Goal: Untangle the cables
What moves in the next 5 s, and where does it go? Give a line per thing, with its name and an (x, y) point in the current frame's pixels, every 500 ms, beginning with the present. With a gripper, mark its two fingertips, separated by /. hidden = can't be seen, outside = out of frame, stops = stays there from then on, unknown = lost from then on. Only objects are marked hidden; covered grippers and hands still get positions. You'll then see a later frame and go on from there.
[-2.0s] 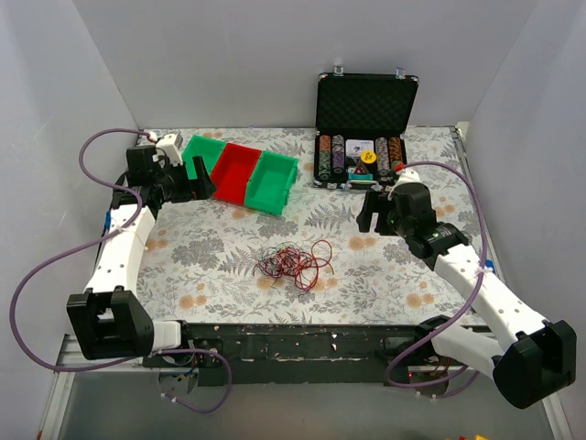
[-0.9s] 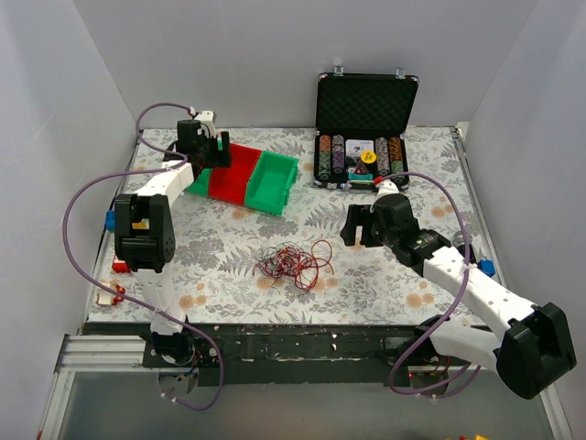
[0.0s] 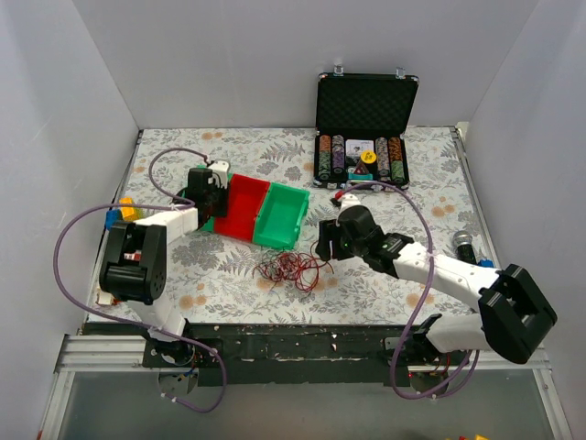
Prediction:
green bin: (206, 199) (208, 215) (211, 222) (216, 222) (222, 223) stops
red bin: (242, 207) (246, 220) (252, 226) (257, 224) (264, 222) stops
green bin: (281, 216) (287, 225) (294, 230) (300, 227) (307, 221) stops
thick red cable: (301, 267) (298, 278) (300, 280) (302, 278) (303, 277) (303, 277) (303, 278) (303, 280) (307, 279) (320, 253) (350, 226)
thin red cable: (288, 268) (284, 278) (284, 281) (284, 281) (284, 280) (284, 280) (284, 280) (283, 282) (279, 287) (268, 290) (257, 292)
thin black cable: (278, 266) (277, 275) (277, 279) (277, 278) (277, 277) (277, 277) (277, 278) (276, 280) (269, 287) (257, 293) (247, 295)
robot's left gripper: (221, 205)/(227, 206) (222, 224)/(229, 224) (230, 226)/(237, 226) (234, 226)/(242, 226) (239, 231)/(261, 233) (245, 224)/(269, 237) (276, 260)/(292, 281) (283, 273)/(291, 287) (273, 284)/(274, 285) (258, 292)/(259, 293) (249, 289)/(250, 291)
robot's right gripper: (316, 249)/(335, 245) (298, 279)/(313, 274) (306, 227)/(328, 224) (317, 222)/(322, 222) (325, 212)/(327, 212) (334, 228)/(357, 229) (332, 260)/(353, 261) (338, 265)/(338, 265) (345, 281)/(345, 281) (380, 220)/(380, 220) (430, 177)/(430, 177)

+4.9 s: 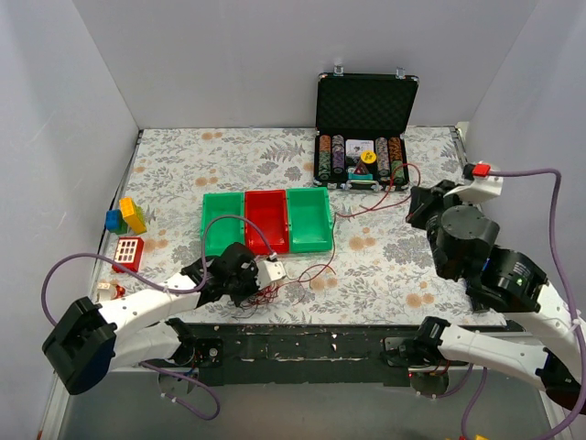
thick red cable: (341, 231) (386, 207) (415, 184) (447, 146) (383, 114) (307, 125) (321, 131) (329, 123) (342, 123) (313, 150) (308, 181)
thin red cable: (258, 292) (253, 289) (251, 286) (250, 284) (251, 284) (253, 280) stops
thin black cable: (248, 296) (245, 292) (244, 289) (244, 288) (244, 287) (245, 284) stops
robot's left gripper: (251, 291)/(251, 292) (246, 287)/(247, 289) (242, 284)/(242, 285) (240, 283)/(240, 285) (242, 280)/(244, 283) (242, 265)/(255, 296) (240, 258)/(255, 290) (232, 245)/(253, 274) stops
robot's right gripper: (415, 187)/(415, 187) (481, 156)/(481, 156) (502, 121)/(502, 121) (536, 63)/(536, 63) (413, 50)/(413, 50) (353, 62)/(353, 62) (349, 72)/(349, 72) (354, 70)/(354, 70) (377, 45)/(377, 45) (348, 79)/(348, 79) (333, 117)/(333, 117)

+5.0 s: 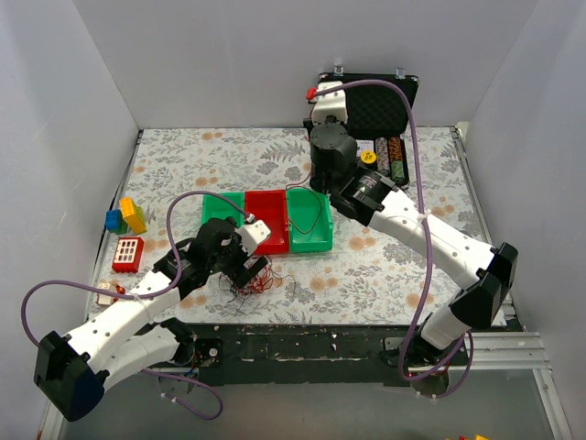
thick red cable: (308, 183) (307, 201) (305, 217) (306, 221) (309, 218) stops
robot's left gripper: (233, 244)/(254, 270) (233, 243)/(255, 270) (233, 243)/(254, 270) (227, 243)/(249, 268) (229, 248)/(250, 274) (225, 247)/(247, 270) (213, 242)/(237, 262) (214, 242)/(237, 262) (214, 241)/(238, 260) stops
robot's right gripper: (333, 120)/(333, 120) (341, 175)/(341, 175) (327, 191)/(327, 191) (314, 204)/(324, 202) (303, 187)/(322, 184) (275, 228)/(293, 218) (264, 231)/(279, 222) (275, 228)/(275, 228) (303, 208)/(303, 208) (305, 214)/(305, 214) (295, 219)/(312, 214)

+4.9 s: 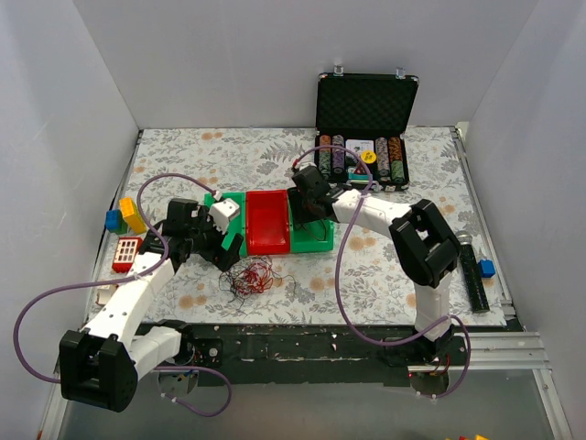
robot's left gripper: (217, 239)/(239, 258) (219, 236)/(241, 256) (227, 248)/(245, 268) (230, 261)/(244, 279) (235, 270)/(239, 274) (233, 268)/(235, 270) (233, 270)/(235, 272) (233, 269)/(235, 272) (229, 268)/(232, 271) (233, 259)/(234, 261) (231, 265)/(232, 267)
robot's right gripper: (296, 218)/(310, 214) (301, 202)/(311, 200) (293, 259)/(305, 253) (282, 279)/(295, 269) (278, 282)/(285, 276) (295, 290)/(295, 290) (281, 279)/(287, 273) (285, 279)/(285, 279) (310, 279)/(310, 279) (278, 264)/(285, 259) (257, 271)/(264, 265)

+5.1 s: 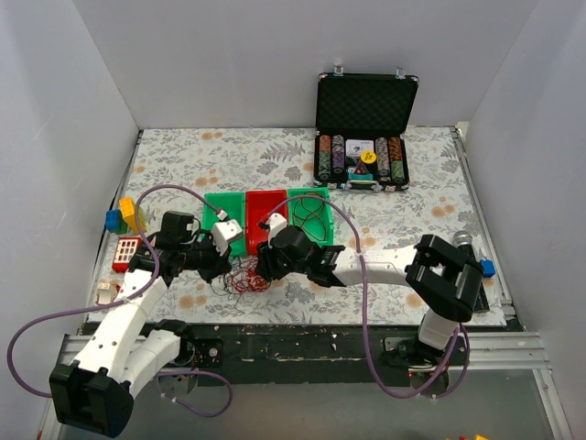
thin red cable: (249, 278) (249, 278) (257, 278) (294, 279) (304, 278) (298, 278) (298, 279) (299, 279) (304, 279) (311, 278) (312, 278)
thin black cable: (234, 280) (234, 280) (234, 279) (235, 273) (236, 262) (238, 265) (237, 265) (233, 259) (224, 230) (198, 184) (263, 273)
robot's left gripper: (231, 267)/(231, 269) (230, 269)/(231, 270) (228, 265)/(229, 266) (224, 261)/(225, 263) (227, 242)/(228, 243) (231, 250)/(233, 252) (232, 252)/(233, 254) (230, 247)/(231, 249) (205, 197)/(207, 198) (143, 119)/(147, 119) (110, 92)/(127, 92)
robot's right gripper: (255, 270)/(263, 265) (254, 264)/(257, 262) (275, 268)/(275, 268) (344, 263)/(344, 263) (350, 275)/(350, 275) (301, 260)/(314, 252) (258, 279)/(267, 265) (262, 273)/(262, 273) (295, 295)/(295, 295) (306, 302)/(306, 302) (310, 303)/(310, 303)

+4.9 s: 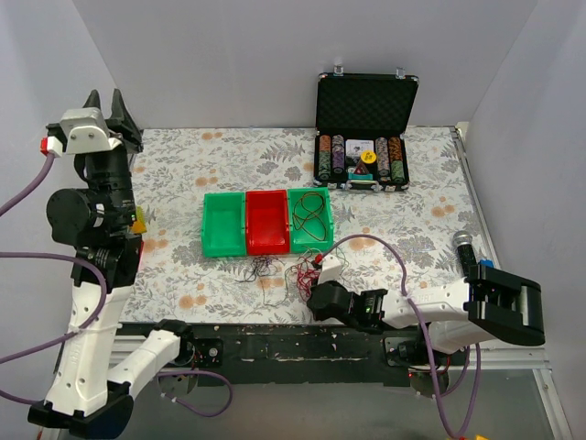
thin red cable: (312, 278) (314, 278) (321, 276) (335, 273) (344, 270) (345, 269) (345, 269) (345, 269) (345, 268) (347, 273) (353, 283)
thin black cable: (262, 273) (268, 275) (272, 278) (276, 279) (279, 278) (280, 279) (281, 279) (284, 275) (293, 238) (274, 237) (266, 253)
robot's left gripper: (99, 89)/(118, 88) (232, 227)/(243, 243) (261, 272)/(262, 287) (260, 268)/(261, 280) (266, 252)/(267, 272) (296, 266)/(294, 282) (301, 266)/(299, 279) (300, 267)/(300, 269) (297, 199)/(298, 201) (262, 191)/(263, 194) (262, 204)/(263, 207)
robot's right gripper: (309, 302)/(309, 302) (319, 306)/(319, 306) (327, 305)/(327, 305) (359, 305)/(359, 305) (367, 297)/(367, 297) (358, 297)/(358, 297) (352, 298)/(352, 298) (352, 298)/(352, 298) (355, 302)/(355, 302) (333, 285)/(349, 281) (292, 267)/(315, 247)

